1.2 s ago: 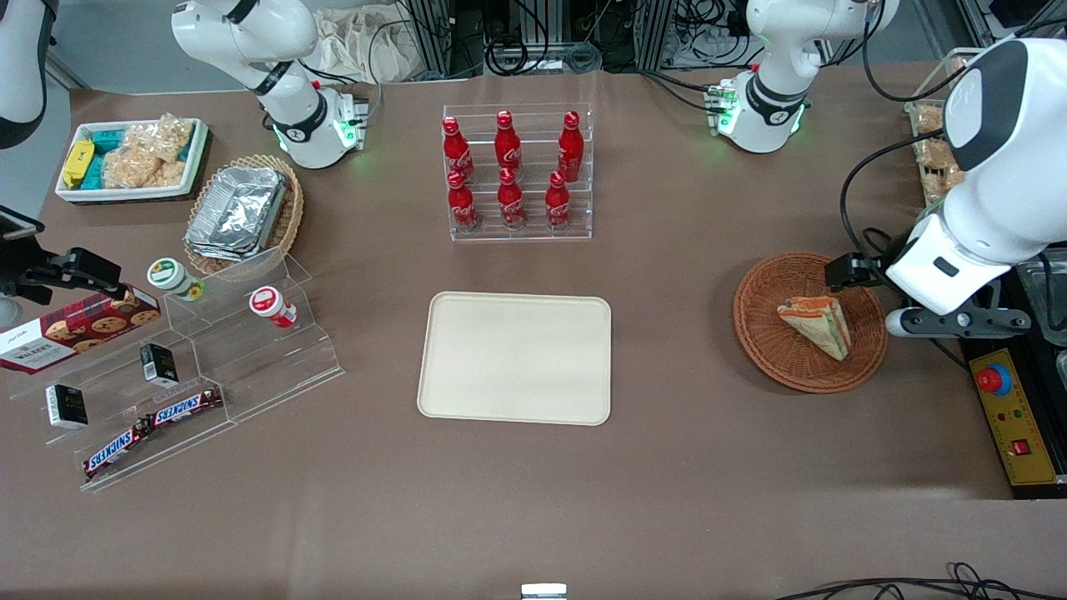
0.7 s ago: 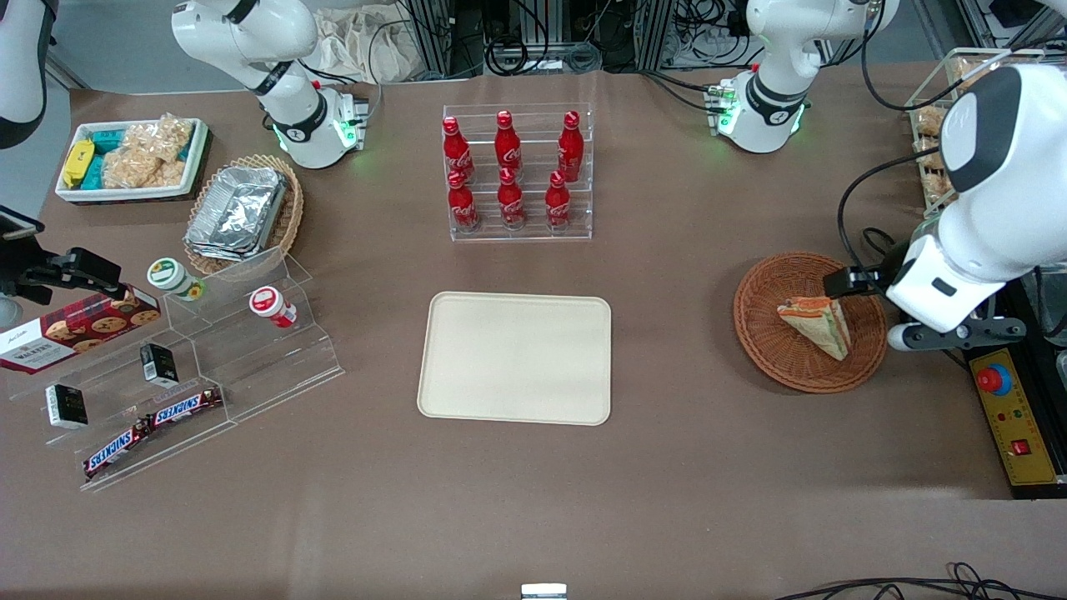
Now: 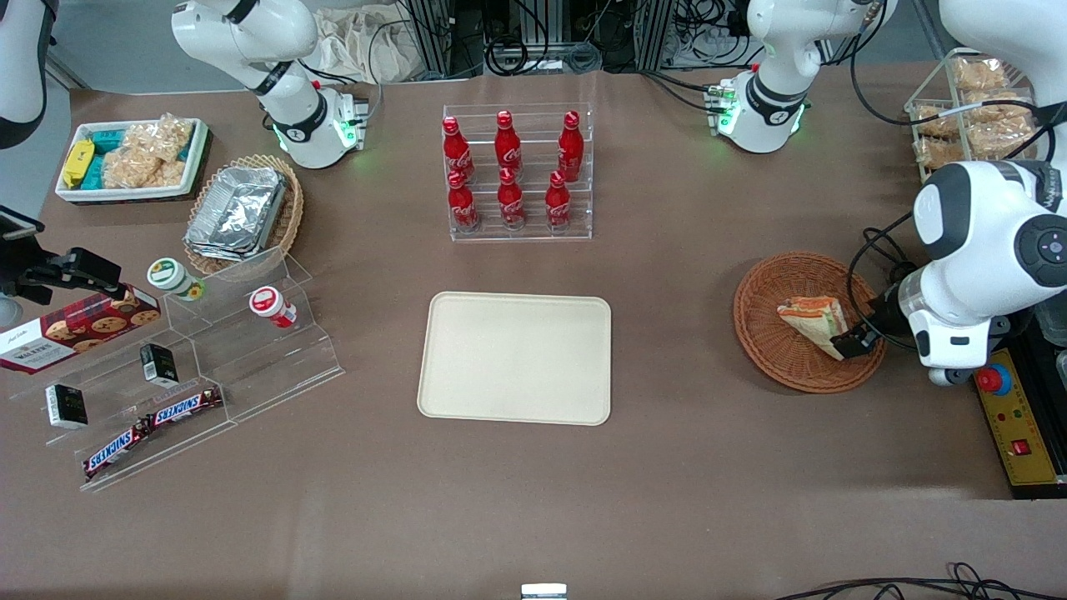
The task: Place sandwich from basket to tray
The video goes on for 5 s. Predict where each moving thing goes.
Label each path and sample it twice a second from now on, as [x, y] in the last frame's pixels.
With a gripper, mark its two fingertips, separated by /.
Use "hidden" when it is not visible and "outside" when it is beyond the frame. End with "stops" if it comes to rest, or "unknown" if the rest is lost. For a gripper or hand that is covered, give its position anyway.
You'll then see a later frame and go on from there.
triangular sandwich: [819, 323] [819, 323] [819, 323] [819, 323] [819, 323] [818, 324] [827, 318] [796, 300] [680, 299] [585, 336] [580, 355]
gripper: [843, 351]/[876, 316] [820, 356]/[842, 320] [812, 352]/[833, 317] [823, 345]/[847, 308] [824, 333]/[846, 298] [817, 341]/[835, 311] [832, 332]/[837, 324] [819, 303]/[826, 297] [675, 276]/[684, 274] [570, 330]/[578, 330] [573, 349]/[582, 350]

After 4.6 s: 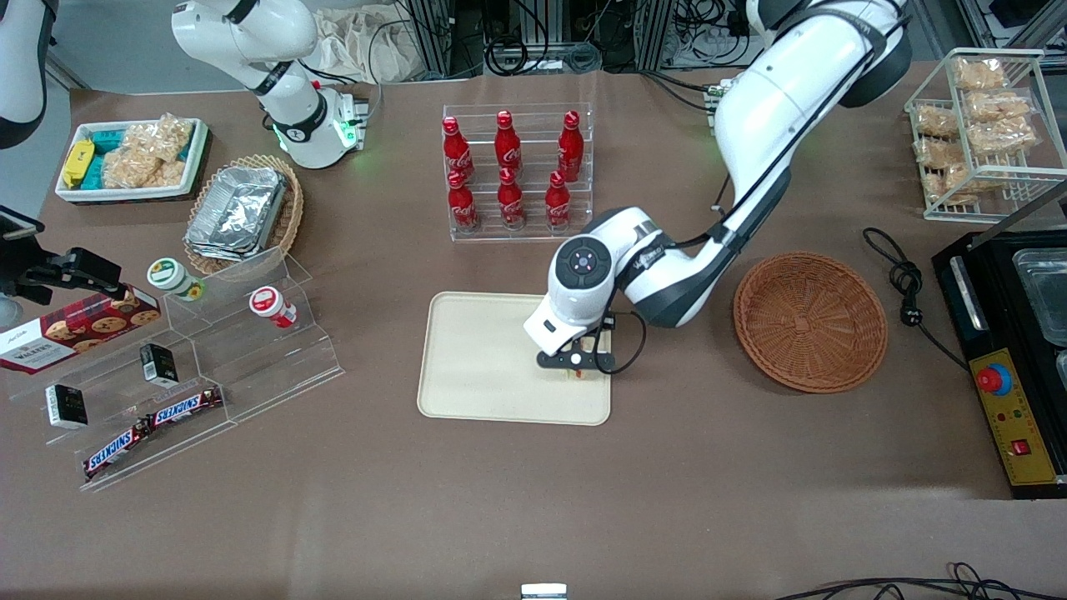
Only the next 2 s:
gripper: [570, 337]/[578, 338] [572, 350]/[584, 351] [564, 360]/[607, 361] [616, 339]/[671, 336] [708, 285]/[768, 280]

